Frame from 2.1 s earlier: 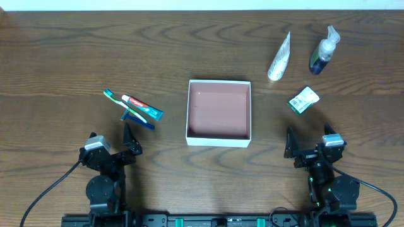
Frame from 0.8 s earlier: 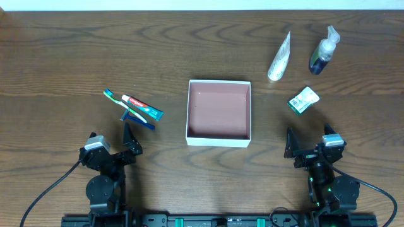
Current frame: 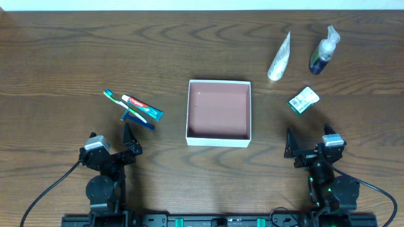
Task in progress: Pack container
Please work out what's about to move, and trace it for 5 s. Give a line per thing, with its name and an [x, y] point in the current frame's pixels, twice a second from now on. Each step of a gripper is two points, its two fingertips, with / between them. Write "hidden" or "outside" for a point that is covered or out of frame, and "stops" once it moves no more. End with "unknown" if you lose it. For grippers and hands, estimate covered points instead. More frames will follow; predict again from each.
white cream tube: [280, 60] [280, 60] [280, 60] [280, 60] [280, 60] [281, 60] [286, 60] [267, 65] [233, 74] hidden hidden
robot's right gripper: [290, 128]/[324, 124] [292, 127]/[325, 124] [294, 119]/[329, 116] [296, 51]/[332, 48] [276, 41]/[303, 40] [273, 47]/[289, 47] [287, 49]/[288, 49] [296, 46]/[297, 46] [243, 68]/[243, 68] [207, 85]/[207, 85] [204, 86]/[204, 86]

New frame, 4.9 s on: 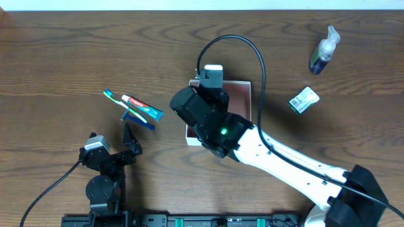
robot's right gripper: [205, 85]/[205, 85] [202, 85]/[202, 85] [205, 82]/[205, 82] [204, 80]/[204, 80] [202, 79]/[203, 79] [188, 77]/[213, 80] [182, 69]/[217, 69] [287, 27]/[326, 41] [330, 26]/[368, 34] [332, 31]/[367, 35] [325, 42]/[355, 45]

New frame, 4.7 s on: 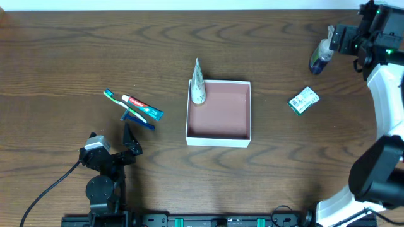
pump bottle with blue liquid: [324, 52] [323, 52] [323, 52] [323, 52] [323, 52] [322, 54] [302, 49] [265, 53] [220, 84] [217, 89] [212, 91]
robot's right gripper: [336, 33]/[369, 37] [324, 38]/[353, 41] [326, 40]/[336, 41] [327, 39]/[336, 39] [325, 35]/[340, 35] [330, 33]/[334, 33] [316, 31]/[320, 31] [259, 26]/[264, 25] [217, 57]/[221, 55] [209, 61]/[214, 60] [202, 65]/[206, 64]

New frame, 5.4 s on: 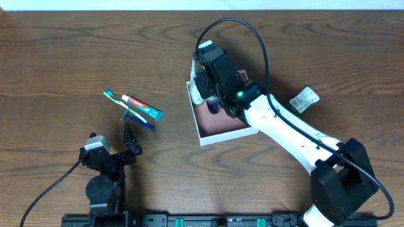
white cream tube: [196, 84] [195, 83] [196, 84] [196, 84] [196, 84] [196, 84] [196, 81] [196, 78] stops
robot's right gripper: [202, 72]/[206, 70] [198, 71]/[210, 66] [198, 73]/[215, 65] [239, 79]/[266, 73] [241, 101]/[265, 97] [253, 110]/[260, 110] [258, 117]/[258, 117] [252, 120]/[252, 120] [240, 119]/[258, 120] [252, 83]/[282, 86] [303, 86]/[331, 102]

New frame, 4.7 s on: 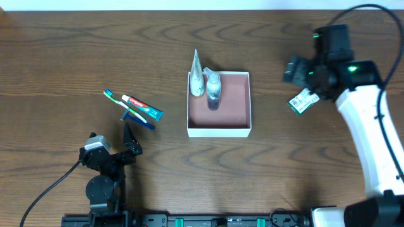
green and white soap pack: [304, 100] [304, 100] [304, 100] [304, 101] [306, 103] [300, 96] [276, 87] [243, 98] [210, 112] hidden hidden
robot's right gripper: [287, 72]/[317, 83] [302, 93]/[327, 110] [298, 95]/[320, 114] [297, 96]/[317, 114] [303, 99]/[313, 108] [295, 97]/[306, 105] [280, 79]/[292, 84] [216, 96]/[230, 95] [193, 108]/[207, 106] [195, 108]/[209, 107] [199, 113]/[213, 111]

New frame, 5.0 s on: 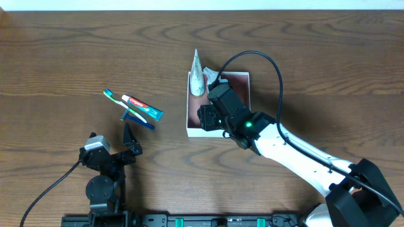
robot's left gripper: [94, 134]/[127, 127] [94, 134]/[127, 127] [94, 134]/[127, 127] [94, 134]/[127, 127] [94, 134]/[127, 127] [97, 133]/[129, 127] [86, 114]/[120, 103] [98, 76]/[131, 65] [116, 90]/[144, 76] [122, 102]/[144, 81] [126, 101]/[144, 77]
robot's right gripper: [199, 113]/[213, 111] [213, 115]/[231, 111] [215, 118]/[236, 112] [271, 97]/[305, 104] [328, 109]/[356, 132] [323, 117]/[350, 140] stops

